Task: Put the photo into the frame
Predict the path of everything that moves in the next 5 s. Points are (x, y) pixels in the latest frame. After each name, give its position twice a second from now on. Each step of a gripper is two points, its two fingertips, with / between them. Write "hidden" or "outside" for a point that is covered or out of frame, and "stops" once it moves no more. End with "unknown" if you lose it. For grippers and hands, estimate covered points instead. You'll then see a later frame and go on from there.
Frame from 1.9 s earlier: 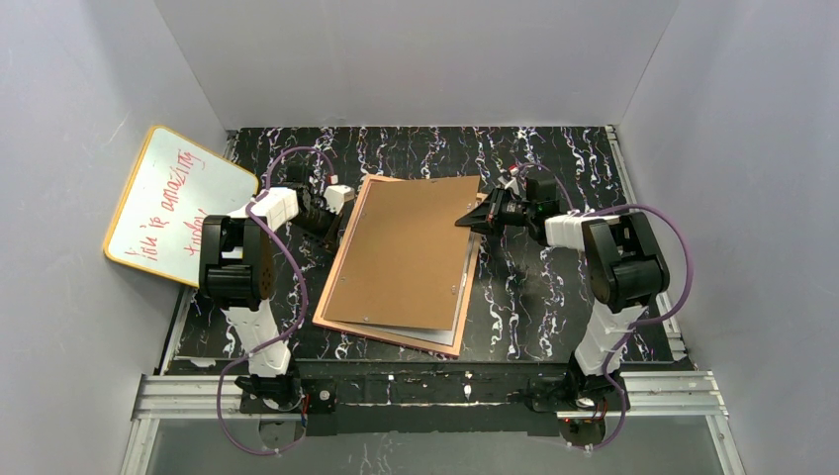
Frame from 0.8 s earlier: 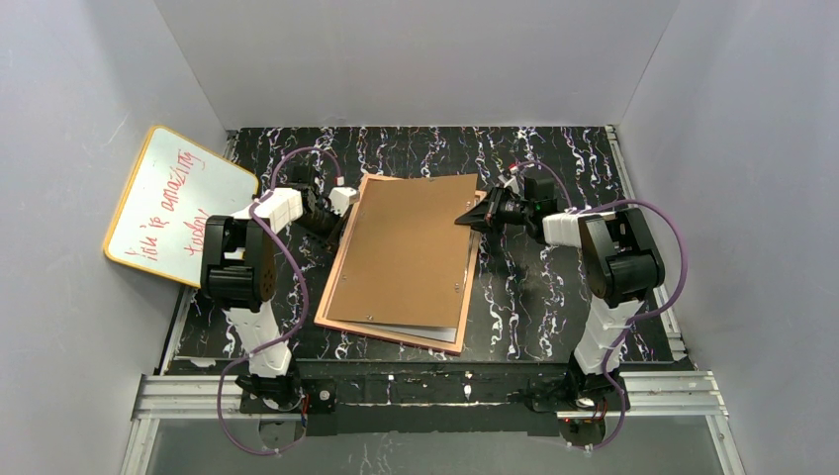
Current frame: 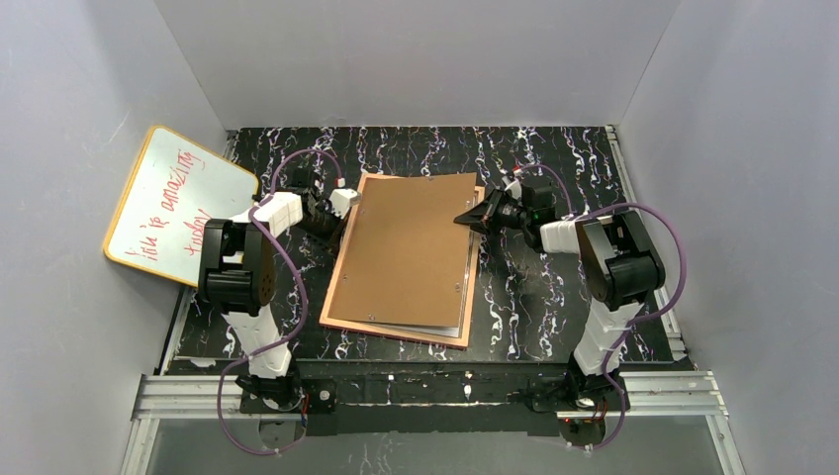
robot's left gripper: (339, 255)/(339, 255) (336, 256)/(336, 256) (339, 258)/(339, 258) (337, 260)/(337, 260) (331, 270)/(331, 270) (338, 287)/(338, 287) (344, 281)/(344, 281) (347, 279)/(349, 280) stops
robot's right gripper: (455, 220)/(455, 220) (445, 211)/(450, 217) (440, 224)/(467, 241) (453, 226)/(485, 238) (416, 227)/(438, 236) (357, 281)/(373, 285) (357, 283)/(370, 286) (359, 284)/(369, 287) (357, 285)/(365, 287) (354, 285)/(361, 287) (363, 280)/(370, 282)

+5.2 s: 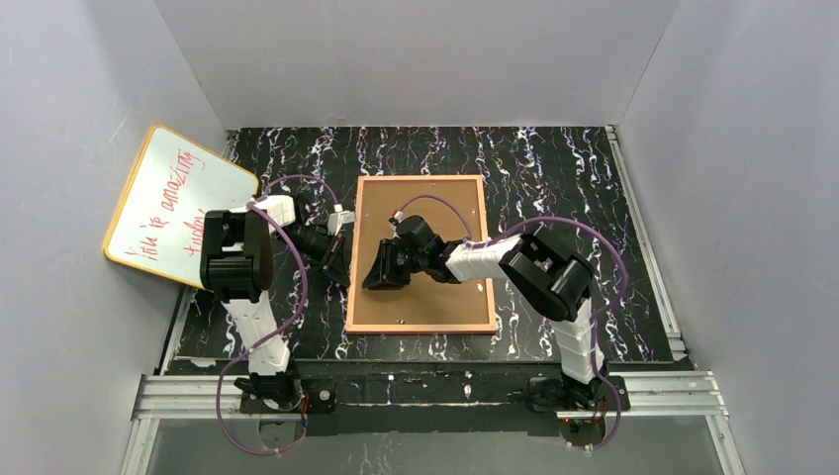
robot's left gripper: (350, 285)/(350, 285) (350, 285)/(350, 285) (350, 285)/(350, 285) (349, 284)/(349, 284) (353, 255)/(355, 255) (353, 250)/(354, 250) (354, 250)/(354, 250) (353, 250)/(354, 250) (353, 250)/(354, 250) (343, 259)/(343, 259) (350, 298)/(351, 298)
robot's right gripper: (364, 284)/(370, 286) (360, 283)/(365, 285) (356, 281)/(361, 283) (358, 279)/(364, 281) (376, 216)/(385, 221) (370, 215)/(378, 219) (365, 211)/(371, 215) (361, 213)/(366, 216) (358, 214)/(363, 218) (377, 189)/(400, 203) (488, 200)/(511, 222)

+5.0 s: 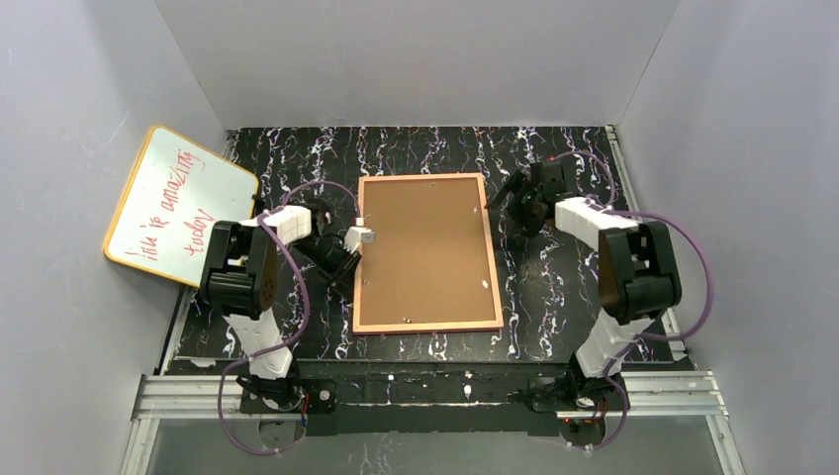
wooden picture frame: (425, 252) (428, 248) (427, 242) (427, 241) (429, 245) (435, 257) (440, 265) stops
brown backing board: (425, 252) (428, 248) (427, 242) (427, 241) (429, 245) (435, 257) (440, 265) stops
robot's left gripper: (351, 299)/(352, 300) (377, 315)/(378, 316) (391, 292)/(397, 306) (327, 199)/(342, 205) (341, 213)/(347, 215) (342, 259)/(349, 261) (342, 295)/(348, 296) (343, 266)/(348, 265) (350, 271)/(353, 270) stops
robot's right gripper: (487, 205)/(510, 227) (447, 177)/(468, 195) (473, 162)/(498, 182) (504, 234)/(528, 260) (498, 259)/(519, 286) (503, 248)/(524, 274) (515, 221)/(536, 246) (448, 193)/(467, 209) (377, 228)/(395, 237) (360, 233)/(376, 241) (352, 238)/(367, 246)

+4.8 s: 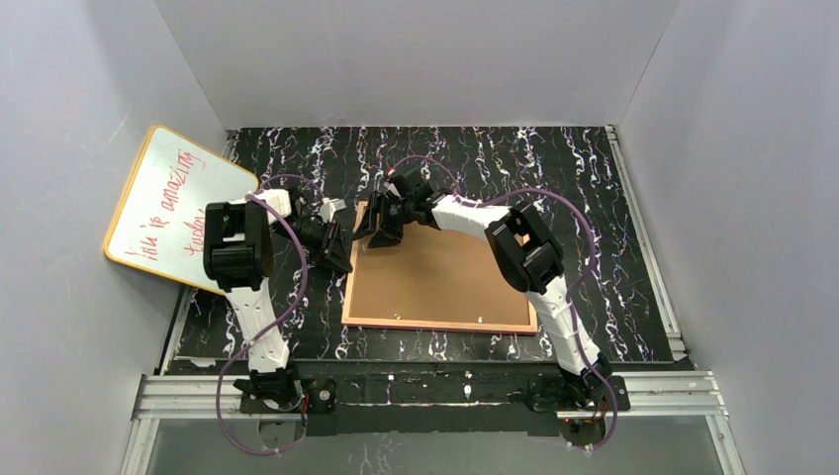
robot's left gripper: (350, 271)/(352, 271) (350, 271)/(351, 270) (350, 271)/(351, 270) (350, 271)/(351, 270) (337, 273)/(338, 274) (342, 299)/(343, 301) (356, 319)/(357, 321) (374, 309)/(376, 319) (331, 222)/(336, 224) (337, 245)/(340, 246) (339, 295)/(341, 296)
robot's right gripper: (353, 237)/(369, 245) (351, 239)/(365, 246) (350, 239)/(363, 246) (349, 237)/(363, 244) (446, 183)/(468, 202) (518, 226)/(541, 251) (488, 195)/(511, 216) (501, 170)/(525, 194) (514, 234)/(536, 261) (499, 259)/(518, 287) (500, 219)/(520, 245)

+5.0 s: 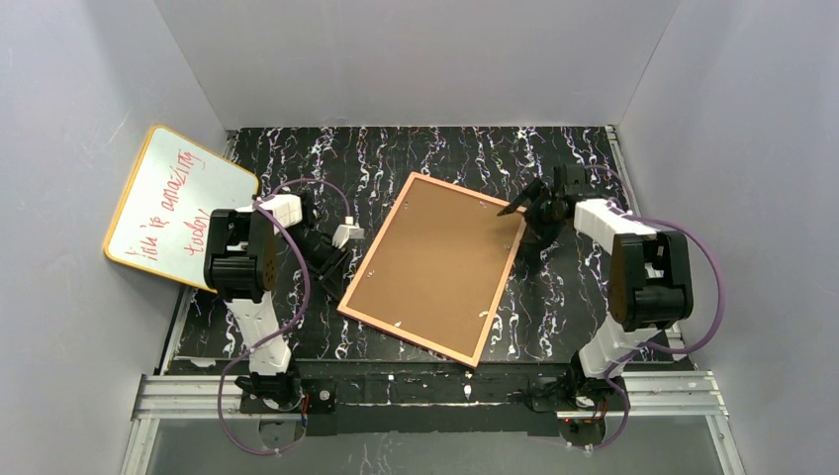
robot's left gripper: (339, 298)/(341, 299) (341, 279)/(344, 281) (348, 292)/(350, 291) (349, 292)/(350, 292) (349, 293)/(350, 292) (349, 293)/(351, 292) (350, 293)/(352, 293) (349, 290)/(350, 290) (358, 242)/(365, 243) (379, 237)/(381, 236) (378, 237)/(380, 237)
robot's right gripper: (501, 213)/(521, 239) (457, 202)/(482, 223) (376, 264)/(400, 277) (364, 270)/(380, 280) (362, 268)/(375, 276) (362, 267)/(373, 273) (361, 264)/(371, 271) (364, 260)/(377, 269) (417, 202)/(431, 217) (420, 199)/(433, 211) (409, 189)/(418, 200)

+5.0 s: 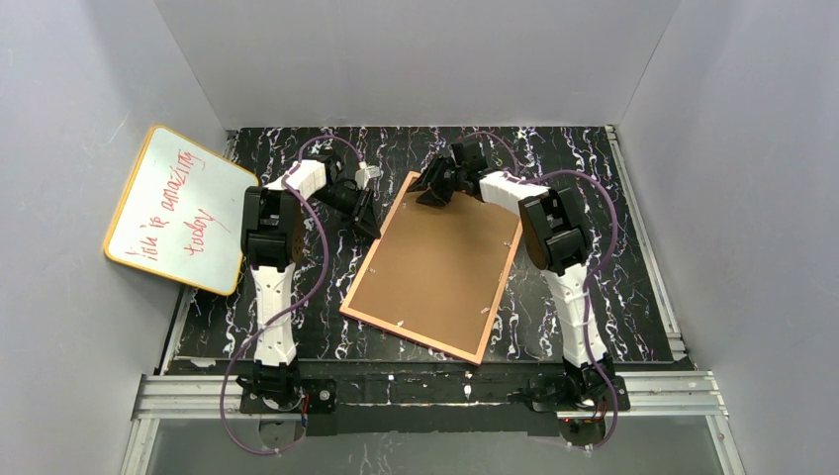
robot's left gripper: (378, 237)/(380, 237) (378, 237)/(379, 237) (378, 237)/(379, 237) (378, 237)/(379, 237) (378, 237)/(379, 237) (378, 237)/(379, 237) (376, 237)/(377, 237) (357, 261)/(359, 262) (356, 304)/(358, 305) (372, 334)/(374, 336) (404, 340)/(408, 351)
robot's right gripper: (408, 189)/(417, 199) (397, 191)/(407, 201) (396, 191)/(405, 200) (395, 192)/(403, 201) (402, 191)/(410, 200) (396, 195)/(405, 204) (398, 191)/(409, 202) (498, 181)/(518, 207) (504, 227)/(525, 253) (451, 186)/(474, 206) (440, 177)/(465, 194)

